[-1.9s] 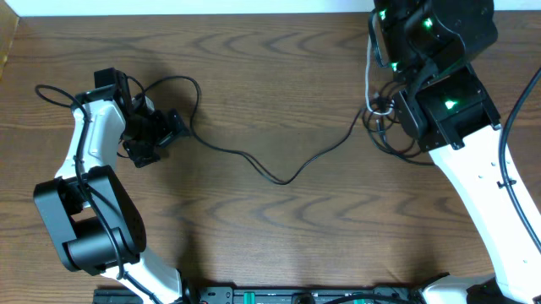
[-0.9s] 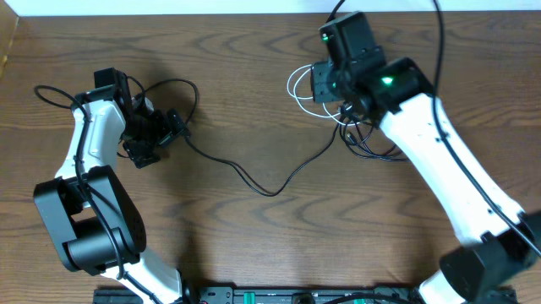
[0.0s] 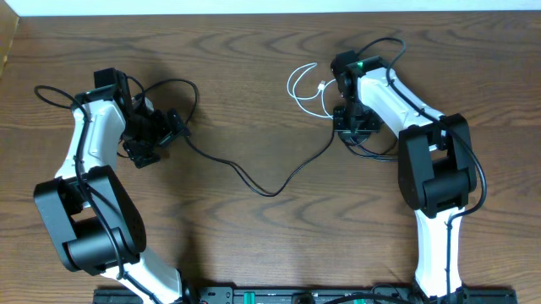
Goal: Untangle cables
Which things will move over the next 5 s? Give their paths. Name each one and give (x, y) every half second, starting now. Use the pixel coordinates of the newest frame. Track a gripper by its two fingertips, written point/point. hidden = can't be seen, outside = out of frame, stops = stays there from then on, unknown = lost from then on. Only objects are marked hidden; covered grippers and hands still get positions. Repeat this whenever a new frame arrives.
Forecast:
black cable: (292, 145) (285, 148) (279, 151) (272, 154) stops
white cable: (311, 92) (301, 99) (292, 106) (282, 113) (282, 113) (283, 112) stops
robot's right gripper: (348, 138)/(353, 139) (282, 139)/(282, 139) (300, 122)/(300, 122) (314, 123)/(317, 122) (317, 141)/(324, 139) (307, 118)/(327, 112) (314, 144)/(318, 144) (314, 148)/(318, 149) (311, 147)/(319, 148) (305, 145)/(314, 147) (304, 139)/(311, 140)

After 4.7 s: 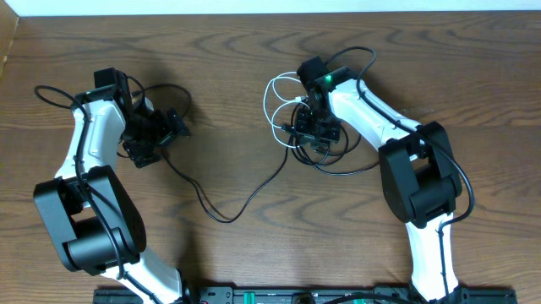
black cable: (270, 152) (270, 152) (269, 151) (268, 146) (266, 139) (268, 141) stops
white cable: (281, 109) (281, 109) (281, 109) (276, 99) (267, 83) (276, 93) (284, 103) (300, 109) (314, 115) (318, 122) (315, 125)
robot's right gripper: (302, 143)/(309, 145) (302, 138)/(308, 140) (305, 140)/(305, 140) (284, 79)/(284, 79) (255, 30)/(255, 30) (281, 14)/(281, 14) (369, 22)/(369, 22) (428, 62)/(428, 62) (421, 108)/(421, 108) (441, 122)/(441, 122) (420, 114)/(449, 126)

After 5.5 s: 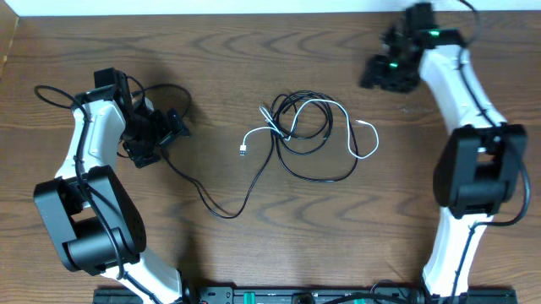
black cable: (269, 144) (269, 144) (269, 144) (269, 144) (269, 144) (269, 144) (269, 144) (269, 144) (270, 144) (271, 143) (287, 147)
white cable: (309, 125) (309, 125) (309, 125) (309, 125) (309, 125) (309, 125) (309, 125) (309, 121) (305, 104) (320, 88) (399, 95)
robot's right gripper: (355, 81)/(376, 84) (295, 85)/(309, 84) (275, 103)/(279, 104) (262, 121)/(277, 121) (261, 92)/(299, 97) (286, 106)/(303, 113) (295, 102)/(310, 114) (300, 104)/(310, 113) (303, 101)/(303, 101) (323, 39)/(323, 39) (455, 30)/(455, 30)

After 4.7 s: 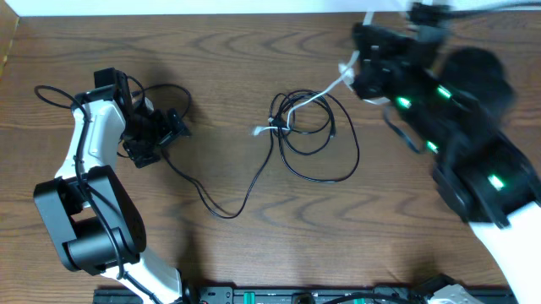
black cable: (271, 143) (298, 149) (306, 151) (317, 148) (323, 151) (328, 152) (328, 152) (328, 152) (328, 152) (325, 152) (303, 153)
white cable: (338, 83) (440, 103) (444, 130) (479, 105) (454, 106) (406, 93) (456, 53) (511, 137) (512, 141) (508, 155) (508, 155)
robot's right gripper: (363, 27)/(363, 27) (510, 38)/(510, 38) outside outside outside (401, 20)/(401, 20) outside outside (539, 105)/(539, 106) (485, 117)/(502, 138) (402, 135)/(431, 156)

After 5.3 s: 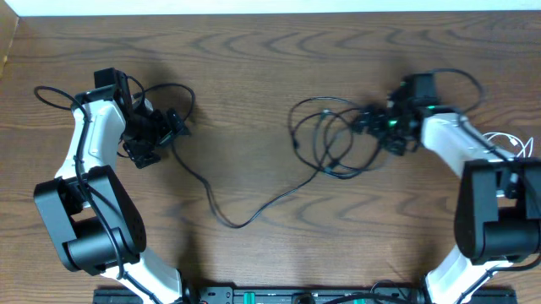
black cable: (289, 154) (264, 156) (254, 156) (254, 156) (254, 156) (254, 156) (252, 152) (249, 145) (247, 146) (245, 153) (239, 138)
robot's left gripper: (160, 157)/(189, 133) (173, 141)/(184, 132) (224, 150)/(243, 143) (274, 149)/(294, 149) (310, 144)/(331, 148) (338, 153)/(356, 159) (339, 150)/(344, 152) (326, 72)/(328, 72) (249, 61)/(251, 61) (229, 93)/(231, 93) (178, 108)/(180, 107)
robot's right gripper: (348, 126)/(375, 142) (296, 135)/(328, 139) (305, 136)/(337, 142) (346, 125)/(377, 138) (368, 124)/(402, 140) (377, 123)/(410, 141) (376, 123)/(408, 141) (367, 119)/(398, 138) (350, 118)/(379, 133) (331, 119)/(360, 128) (307, 127)/(331, 126)

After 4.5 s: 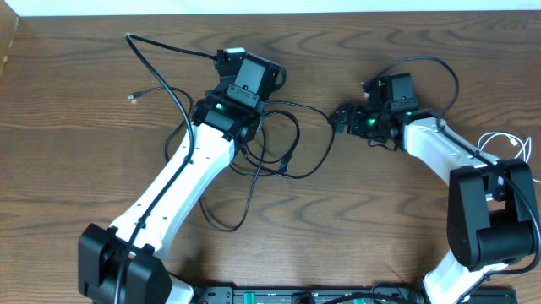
black cable: (245, 153) (239, 138) (233, 123) (231, 117) (232, 118) (227, 118) (222, 118) (215, 114) (215, 115) (223, 121) (226, 130)
robot's left gripper: (229, 93)/(231, 93) (178, 108)/(180, 107) (167, 23)/(169, 23) (175, 32)/(176, 31) (177, 36)/(178, 35) (158, 33)/(158, 32) (152, 41)/(152, 41) (126, 40)/(126, 39) (125, 41)/(125, 40) (135, 48)/(135, 47) (128, 45)/(128, 44)
robot's right gripper: (331, 119)/(360, 128) (307, 127)/(331, 126) (313, 128)/(322, 127) (306, 128)/(328, 126) (294, 132)/(316, 123) (251, 121)/(272, 99) (243, 96)/(266, 77) (258, 58)/(265, 53) (258, 77)/(276, 63) (271, 128)/(299, 106) (294, 118)/(312, 104)

